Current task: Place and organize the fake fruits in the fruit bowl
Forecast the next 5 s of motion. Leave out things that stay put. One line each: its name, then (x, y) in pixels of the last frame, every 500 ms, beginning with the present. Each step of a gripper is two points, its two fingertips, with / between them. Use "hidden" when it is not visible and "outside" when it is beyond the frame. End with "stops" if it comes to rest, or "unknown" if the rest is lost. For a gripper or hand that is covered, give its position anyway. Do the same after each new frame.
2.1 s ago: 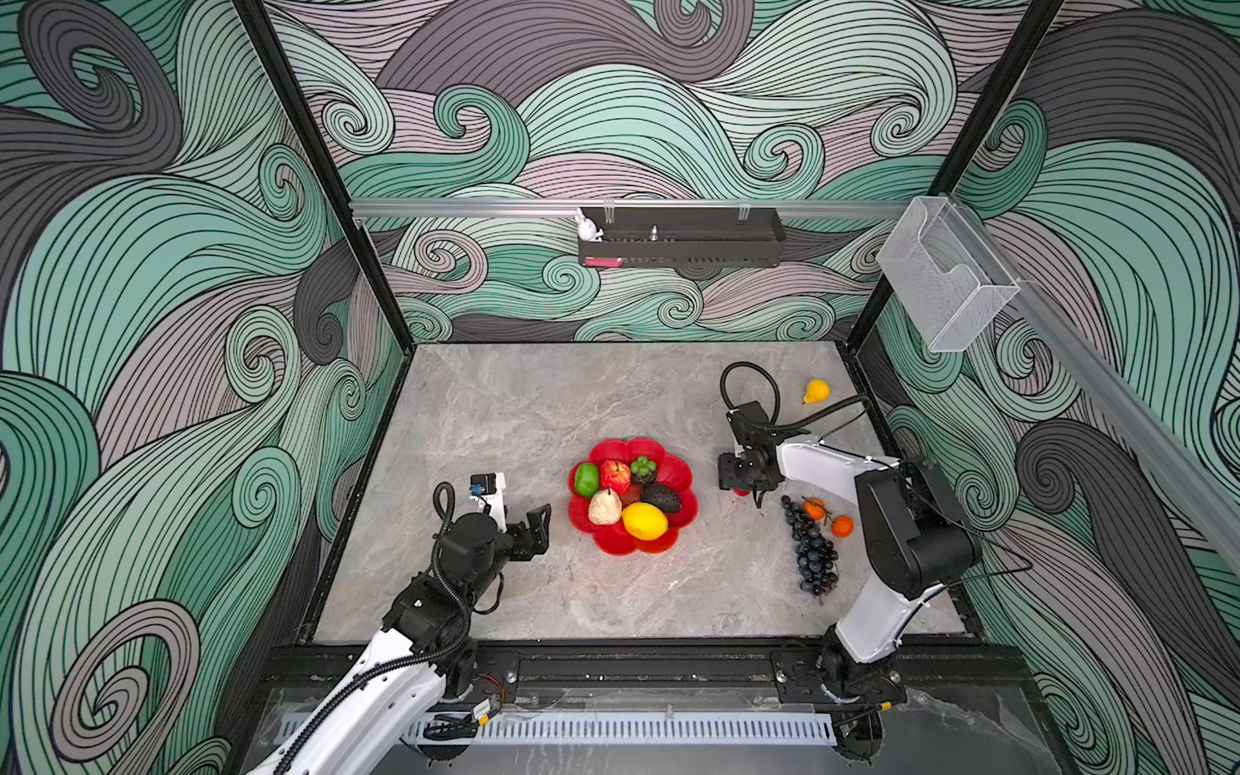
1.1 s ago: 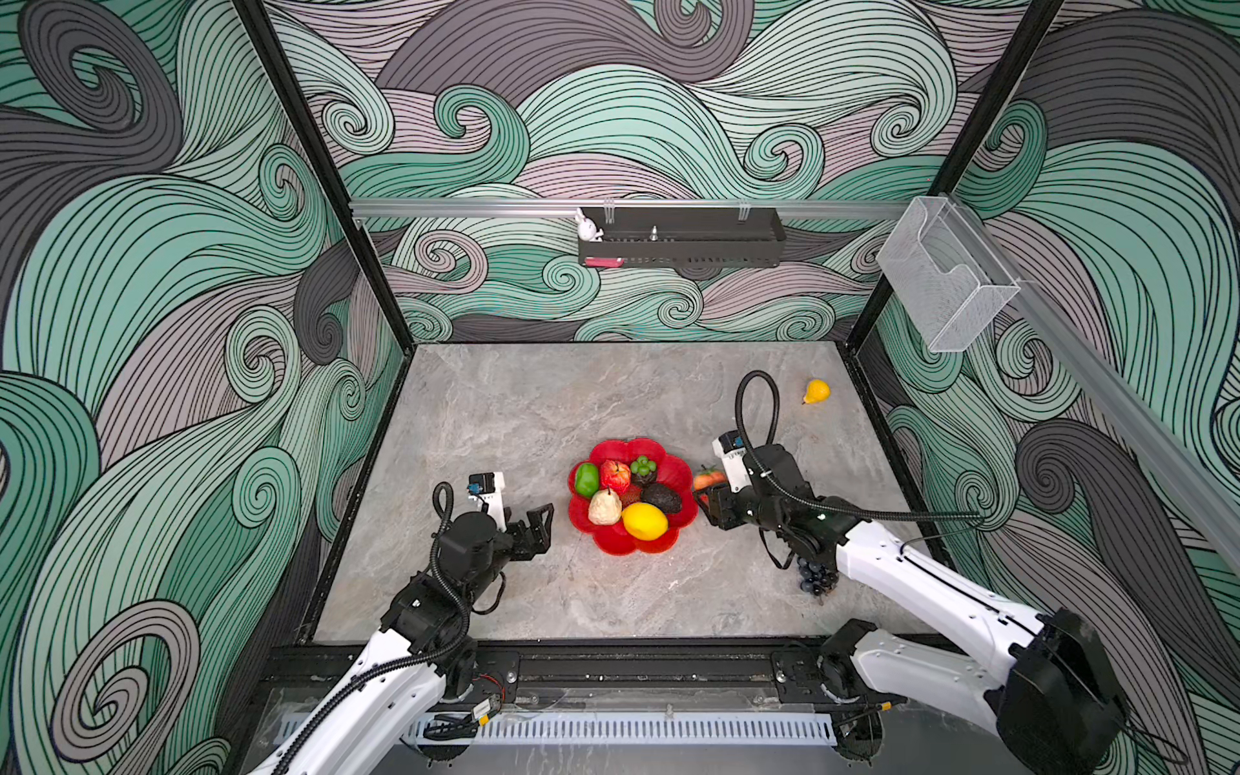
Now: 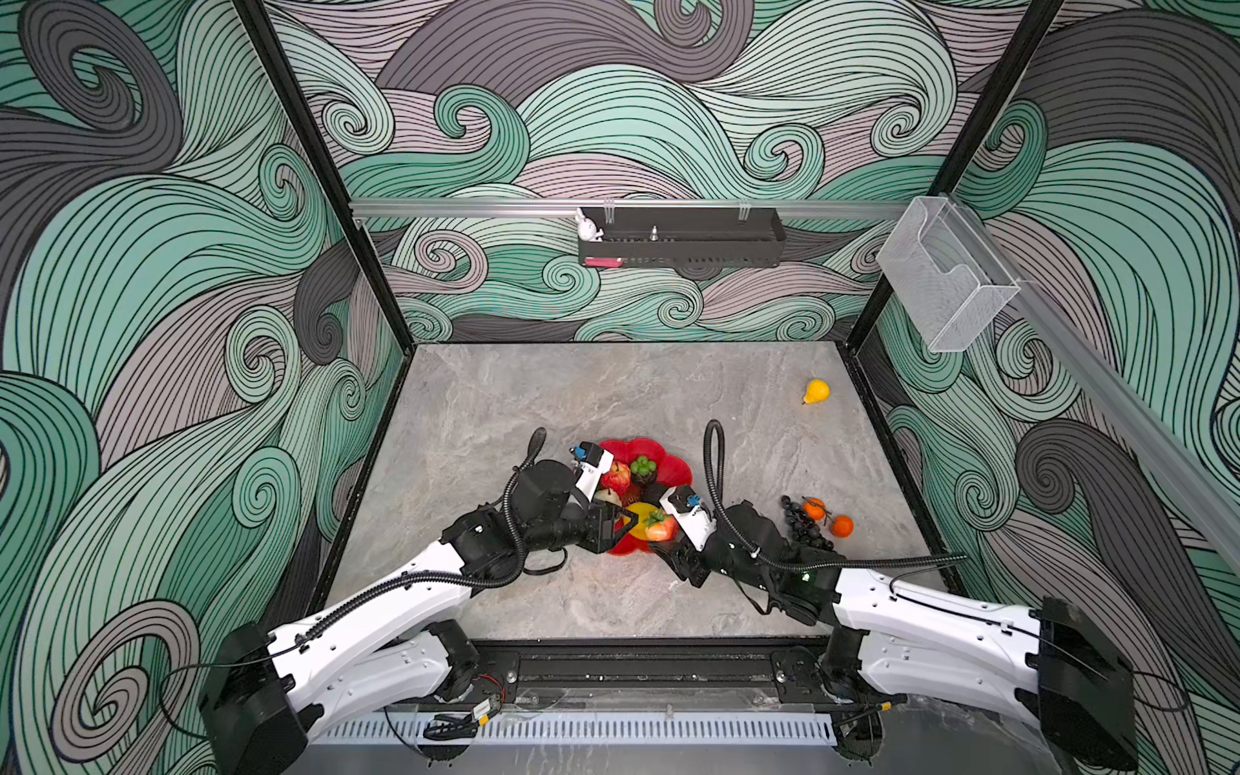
red-orange peach with green leaf: (661, 529) (655, 533) (653, 535) (653, 535) (637, 532) (608, 526) (607, 530) (612, 532) stops
robot's left gripper: (621, 514)/(637, 520) (636, 515)/(646, 519) (639, 520)/(650, 524) (645, 524)/(649, 525) (645, 523)/(647, 524) (596, 515)/(598, 515) (602, 523)/(603, 523) (604, 525)/(606, 525) (602, 536)/(611, 536) (591, 532)/(611, 531) (542, 508)/(576, 511)
robot's right gripper: (650, 544)/(667, 522) (645, 550)/(661, 527) (644, 550)/(661, 527) (644, 550)/(661, 527) (643, 552)/(667, 521) (655, 550)/(688, 510) (657, 546)/(691, 508) (658, 545)/(692, 507) (659, 543)/(693, 505) (669, 534)/(707, 502) (742, 492)/(790, 493)

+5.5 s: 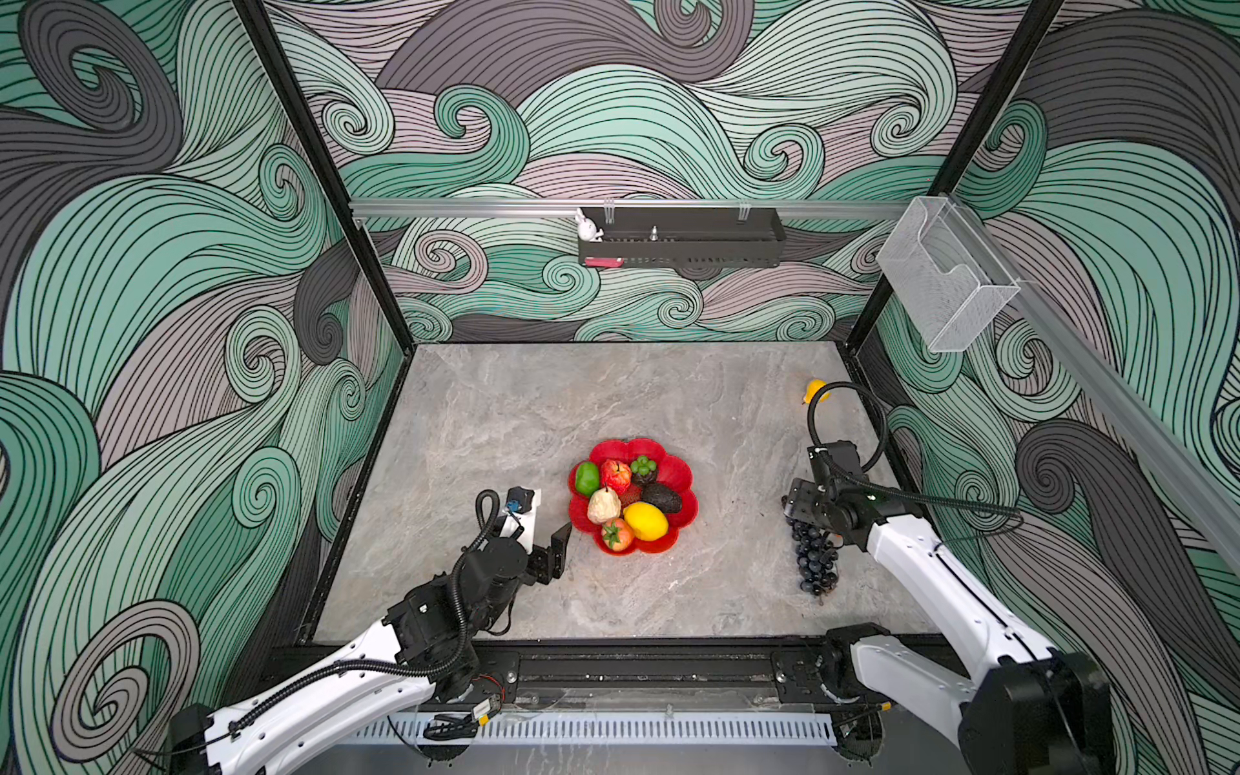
pair of small oranges on a stem: hidden hidden (829, 518) (836, 522) (841, 525) (841, 526) (843, 530) (834, 528) (828, 503) (771, 491) (701, 483)
robot's right gripper: (796, 500)/(838, 515) (802, 502)/(839, 515) (804, 498)/(837, 510) (816, 494)/(837, 502) (819, 494)/(836, 501) (818, 500)/(837, 506) (824, 502)/(838, 506) (832, 504)/(833, 504) (836, 475)/(837, 475) (789, 446)/(791, 446) (676, 443)/(677, 442)

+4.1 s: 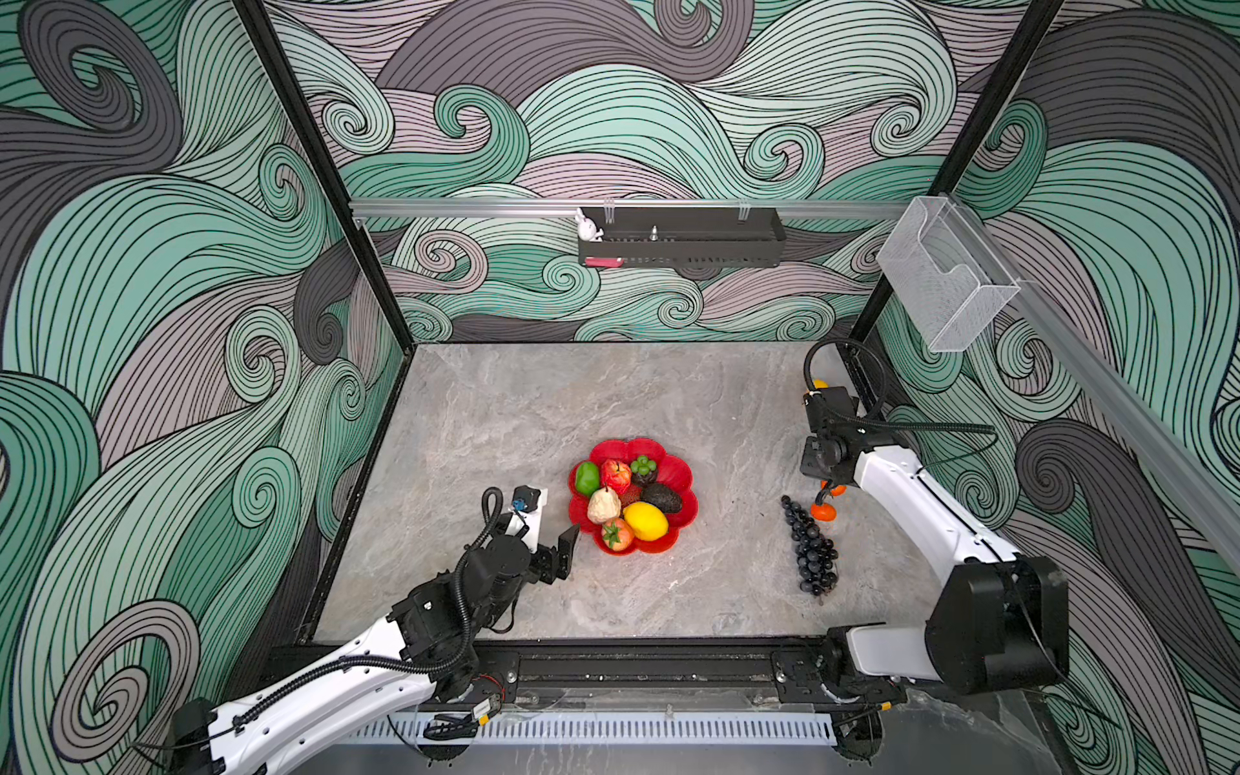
pair of small oranges on a stem: (827, 498) (757, 490) (687, 482) (646, 477) (630, 467) (624, 453) (620, 447) (616, 449) stops
robot's left gripper: (536, 512)/(579, 526) (526, 507)/(572, 520) (511, 505)/(560, 516) stops
robot's right gripper: (833, 467)/(835, 467) (768, 442)/(769, 442) (661, 443)/(662, 443) (621, 439)/(622, 439) (609, 443)/(610, 442) (598, 425)/(599, 424) (591, 431)/(592, 430) (588, 444)/(589, 440) (588, 454)/(593, 435) (653, 380)/(679, 358) (771, 373)/(808, 375)

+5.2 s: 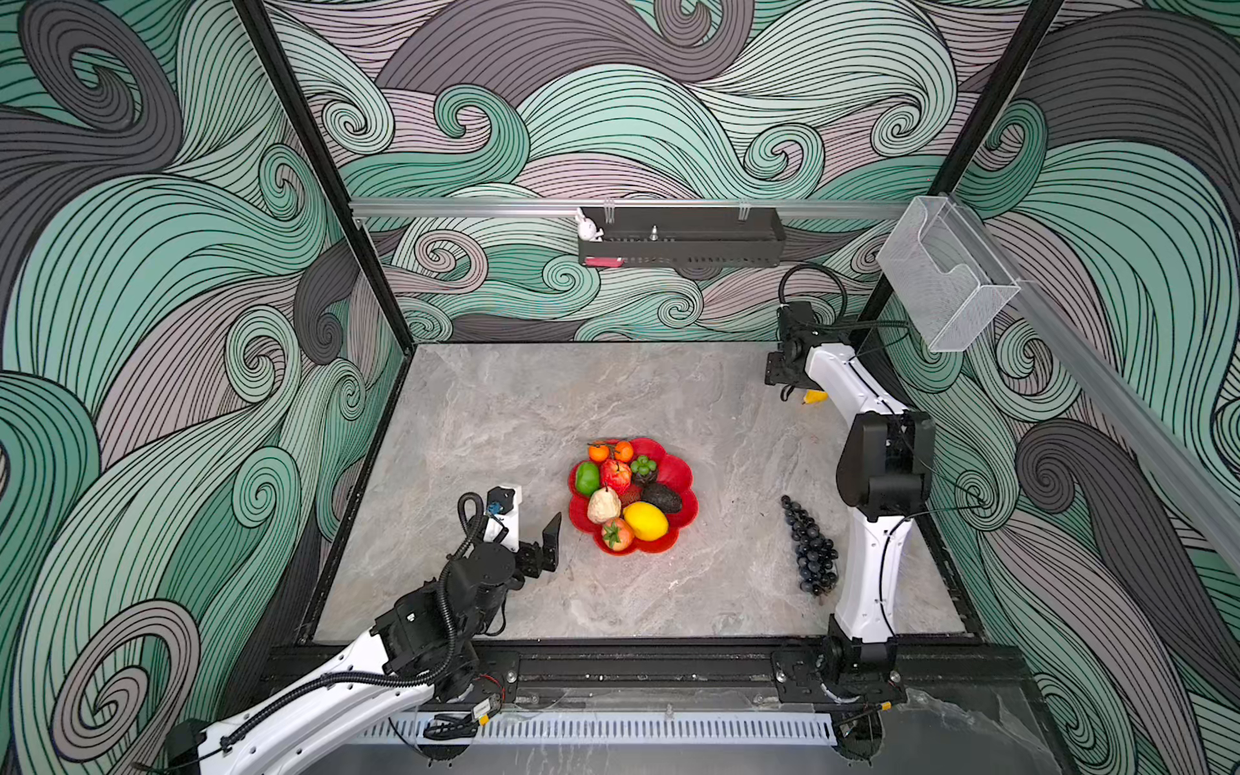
small yellow pear: (816, 391) (816, 391) (816, 391) (813, 391) (810, 391) (804, 391) (761, 391) (740, 435) (710, 467) (692, 486) (686, 492)
robot's left gripper: (509, 505)/(560, 515) (512, 506)/(562, 517) (514, 506)/(565, 517) (514, 505)/(565, 516) (514, 505)/(566, 516) (515, 505)/(566, 516) (519, 506)/(570, 519) (570, 498)/(614, 524) (630, 478)/(669, 519) (667, 474)/(697, 512) (680, 477)/(702, 505)
robot's right gripper: (781, 375)/(819, 380) (795, 367)/(831, 374) (802, 377)/(838, 383) (807, 379)/(834, 385) (802, 382)/(827, 389) (801, 383)/(819, 388) (756, 386)/(775, 391) (735, 429)/(751, 439) (706, 463)/(717, 472) (687, 483)/(697, 489) (683, 489)/(694, 495)

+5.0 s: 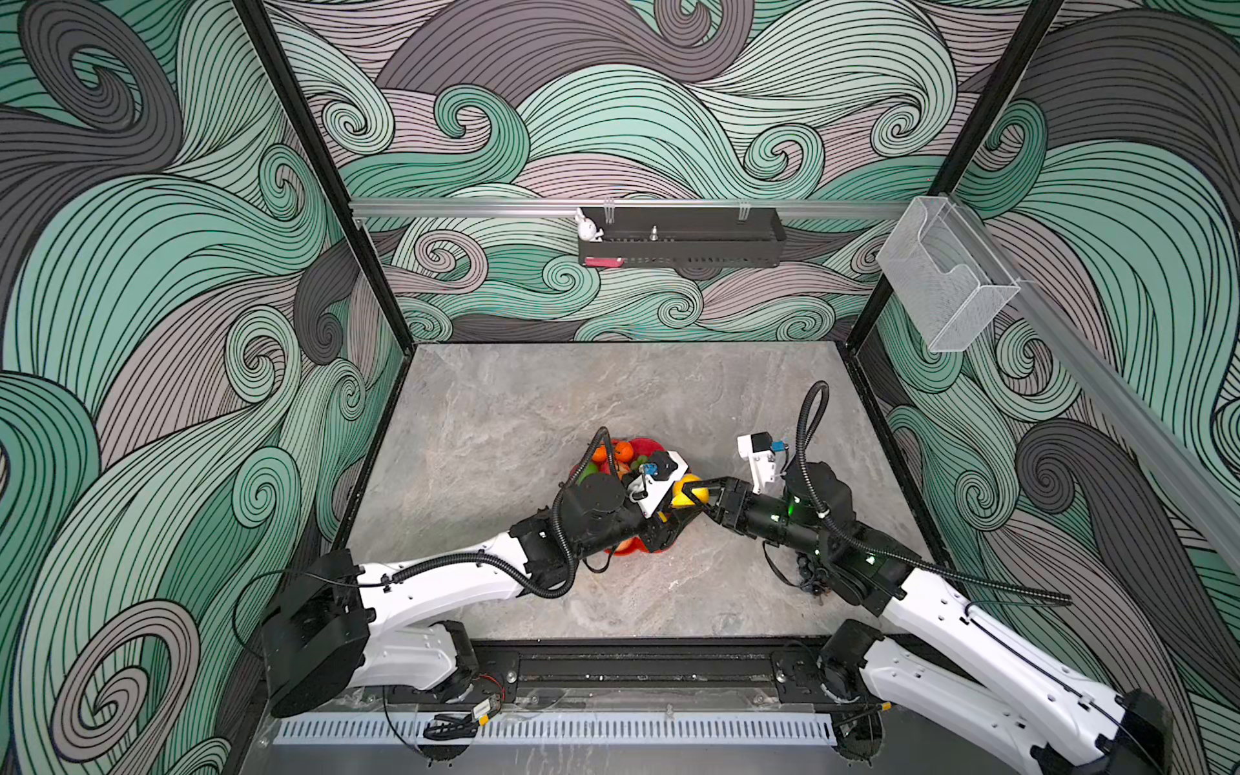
small yellow pear: (686, 492) (686, 492) (676, 482) hidden hidden hidden hidden (637, 486) stops
robot's left gripper: (678, 477)/(701, 506) (682, 482)/(699, 505) (661, 475)/(681, 494) (631, 470)/(651, 485) (629, 479)/(649, 493) (621, 480)/(648, 496) (618, 472)/(650, 490) (565, 481)/(603, 495) (523, 502)/(565, 512) (510, 497)/(553, 503) (505, 497)/(550, 503)
robot's right gripper: (684, 489)/(694, 495) (680, 488)/(698, 497) (739, 480)/(778, 489) (742, 511)/(783, 519) (741, 514)/(782, 522) (740, 515)/(781, 523) (745, 514)/(788, 523) (747, 533)/(788, 540) (784, 568)/(824, 582) (798, 593)/(819, 605) (812, 597)/(834, 607)

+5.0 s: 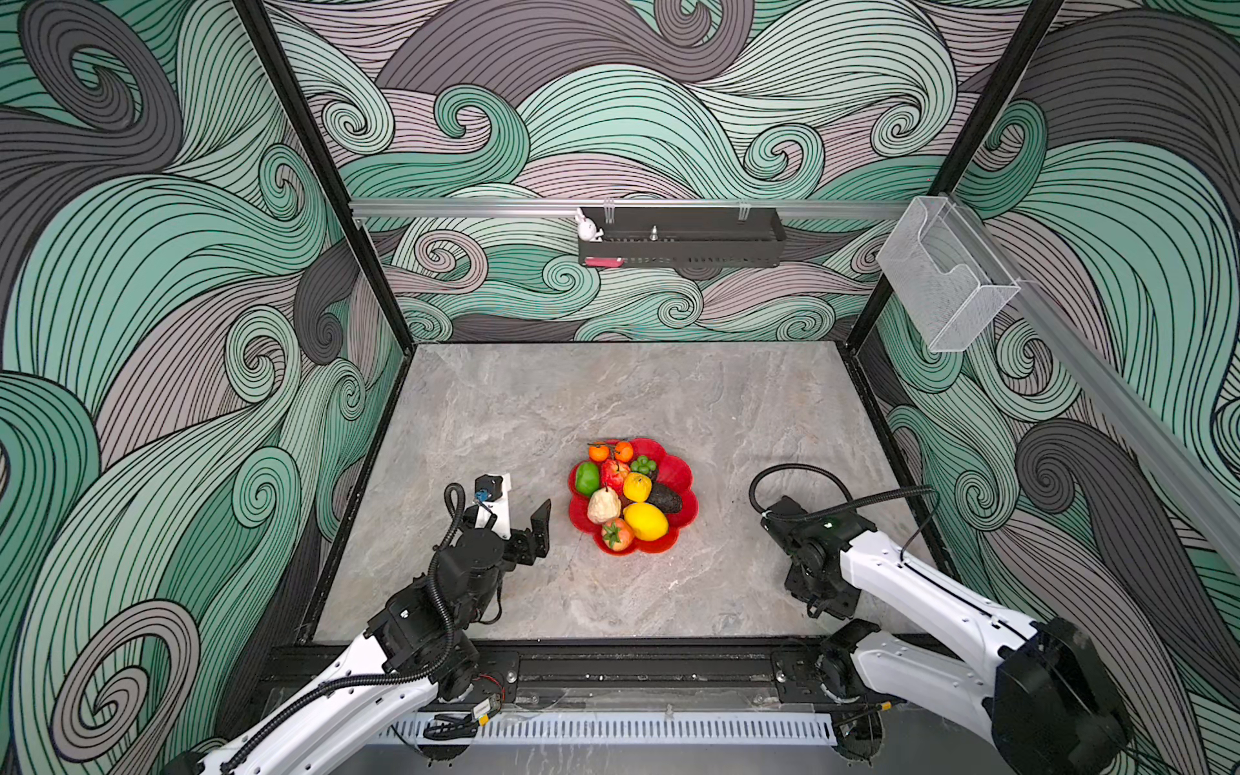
bunch of dark grapes: hidden hidden hidden hidden hidden hidden hidden hidden (756, 508) (726, 492) (703, 490)
robot's right gripper: (813, 596)/(835, 606) (795, 579)/(818, 590) (773, 562)/(796, 572) (771, 563)/(793, 573) (775, 572)/(790, 579) (778, 574)/(787, 578) (785, 570)/(786, 570) (788, 539)/(789, 540) (773, 504)/(774, 504) (736, 479)/(737, 479) (705, 473)/(706, 472)

